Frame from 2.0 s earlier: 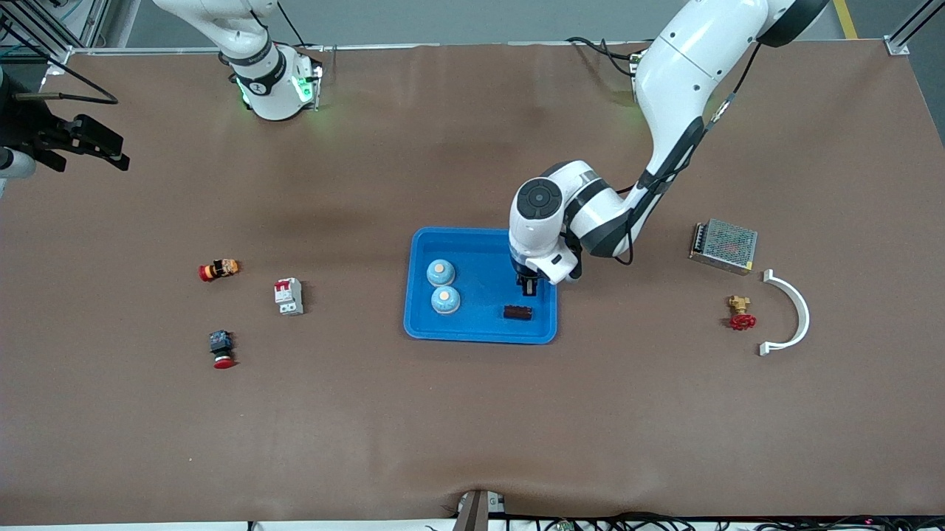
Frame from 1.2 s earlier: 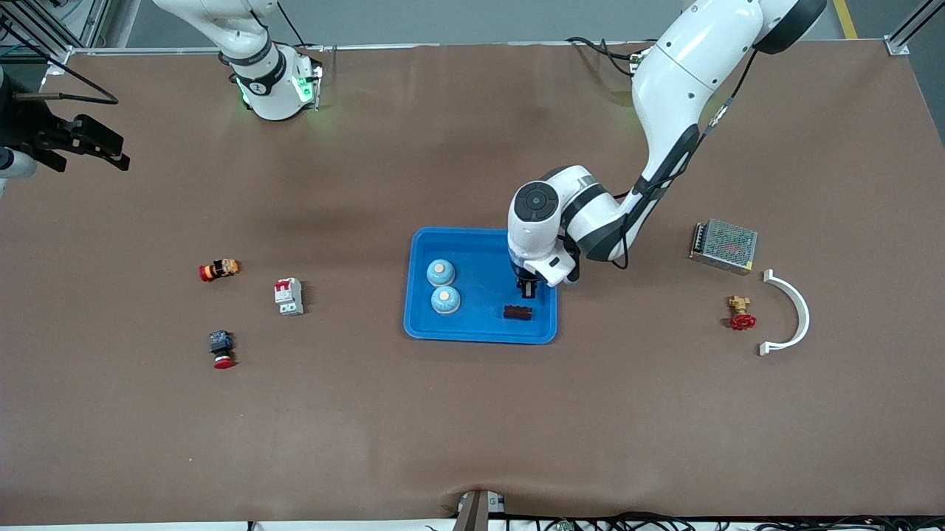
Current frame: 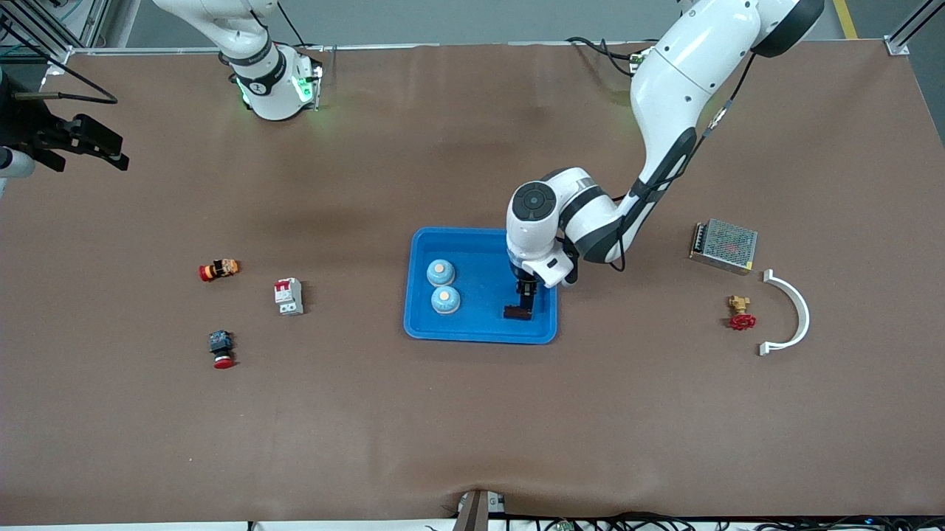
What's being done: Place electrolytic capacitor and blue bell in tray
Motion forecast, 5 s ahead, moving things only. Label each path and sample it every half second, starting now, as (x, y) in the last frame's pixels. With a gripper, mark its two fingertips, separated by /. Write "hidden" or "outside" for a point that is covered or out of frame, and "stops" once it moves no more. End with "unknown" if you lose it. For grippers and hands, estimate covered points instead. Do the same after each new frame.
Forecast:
robot's left gripper: (527, 300)/(528, 266) (529, 304)/(530, 268) (555, 310)/(558, 270) (603, 332)/(607, 291) (645, 350)/(652, 307) (703, 366)/(714, 323) (721, 372)/(731, 330) (696, 418)/(704, 378) (715, 427)/(724, 388) (730, 402)/(755, 367) (764, 355)/(806, 332)

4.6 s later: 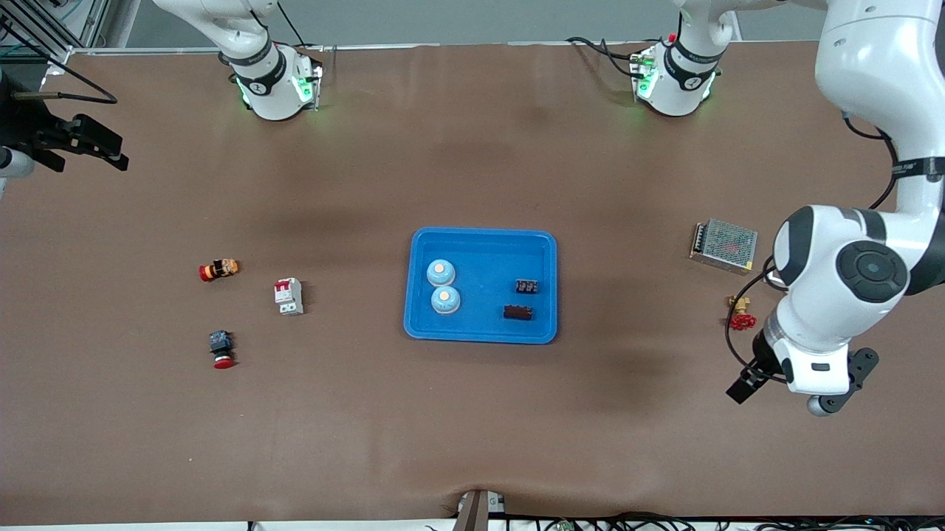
robot's left gripper: (734, 395)/(763, 362) (772, 342)/(818, 321) (779, 292)/(830, 276) (787, 244)/(845, 235) (792, 213)/(851, 206) (788, 201)/(849, 200) (778, 199)/(839, 200) (781, 192)/(843, 192) (772, 187)/(834, 188) stops

